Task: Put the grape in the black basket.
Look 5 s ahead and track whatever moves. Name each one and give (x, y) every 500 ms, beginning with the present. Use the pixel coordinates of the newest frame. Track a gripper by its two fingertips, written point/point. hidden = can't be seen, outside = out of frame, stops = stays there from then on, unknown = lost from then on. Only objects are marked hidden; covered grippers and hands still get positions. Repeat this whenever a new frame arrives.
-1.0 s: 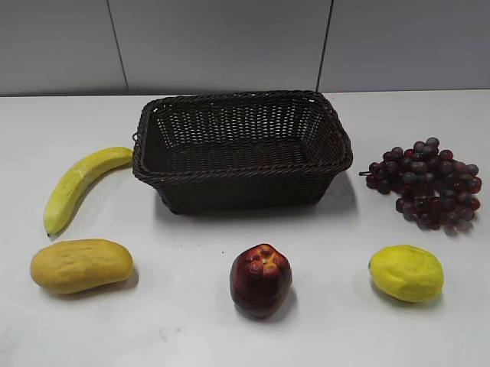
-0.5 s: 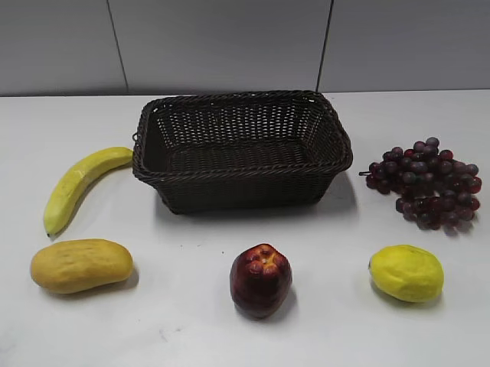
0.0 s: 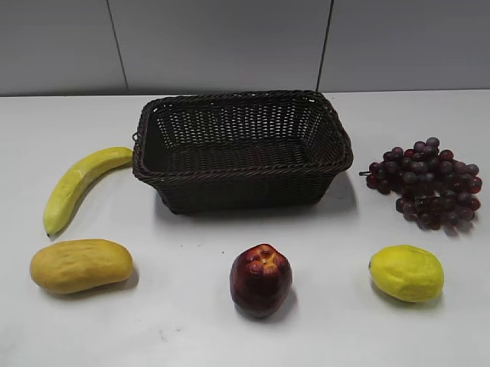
bunch of purple grapes: (427, 183) (427, 183) (427, 183) (427, 183) (429, 150) (386, 32) (272, 51) (231, 120) (230, 140) stops
robot's right gripper: outside outside (463, 166)/outside (440, 185)/(469, 172) (455, 147)/(464, 144) outside outside (238, 108)/(242, 105) (237, 107)/(262, 86) (380, 36)/(419, 32) (454, 64)/outside

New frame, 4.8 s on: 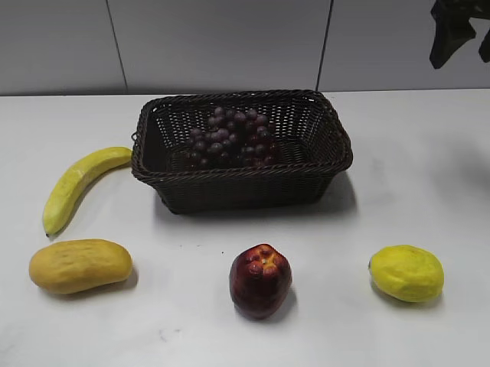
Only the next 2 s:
robot's right gripper: (438, 57)/(480, 53) outside outside outside outside

